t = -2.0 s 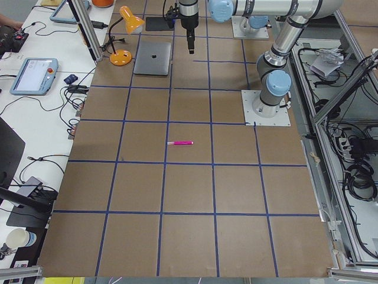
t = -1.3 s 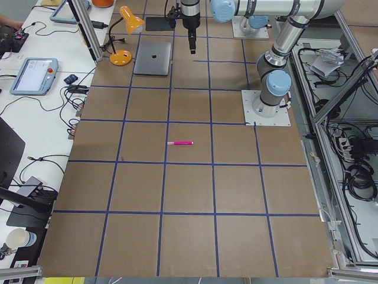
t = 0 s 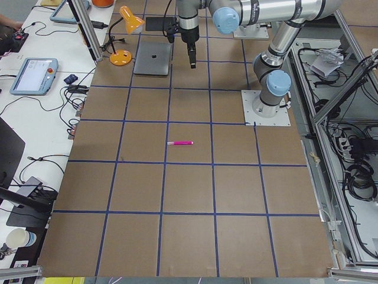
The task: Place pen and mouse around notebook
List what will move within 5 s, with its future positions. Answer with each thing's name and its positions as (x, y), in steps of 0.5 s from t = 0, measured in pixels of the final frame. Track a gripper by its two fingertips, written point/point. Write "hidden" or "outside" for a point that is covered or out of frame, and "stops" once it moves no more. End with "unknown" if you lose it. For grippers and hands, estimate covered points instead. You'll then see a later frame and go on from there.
pink pen: (180, 143) (180, 143) (180, 143) (180, 143) (180, 143) (180, 143) (180, 143) (179, 143) (177, 138) (173, 122) (169, 106)
white computer mouse: hidden hidden (191, 7) (191, 7) (190, 6) (183, 8) (169, 15) (160, 20) stops
right gripper: (193, 68)/(193, 59) (191, 98)/(191, 89) (189, 121)/(189, 112) (187, 135)/(187, 126) (184, 145)/(184, 137) (183, 147)/(183, 140) (182, 146)/(182, 141) (181, 145)/(181, 141) (179, 140)/(178, 136) (176, 123)/(174, 120) (173, 106)/(170, 103)
left gripper: outside outside (191, 7)/(191, 2) (192, 8)/(192, 3) (192, 8)/(192, 3) (185, 10)/(185, 5) (171, 18)/(171, 12) (161, 23)/(161, 18) (160, 24)/(161, 17) (161, 16)/(161, 10) (161, 9)/(162, 3)

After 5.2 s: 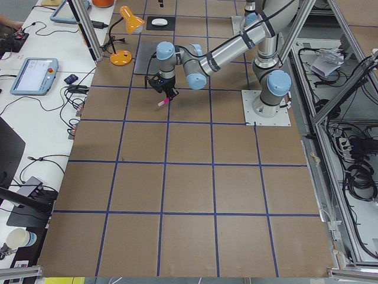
pink pen: (167, 99) (173, 85) (179, 70) (183, 59) stops
right gripper: (171, 99)/(168, 96) (176, 84)/(173, 82) (181, 68)/(178, 67) (185, 58)/(181, 57) (186, 57)/(182, 56) (188, 55)/(180, 55) (187, 56)/(178, 55) (181, 60)/(177, 57) (174, 65)/(176, 60) (178, 65)/(180, 58) (185, 63)/(186, 56)

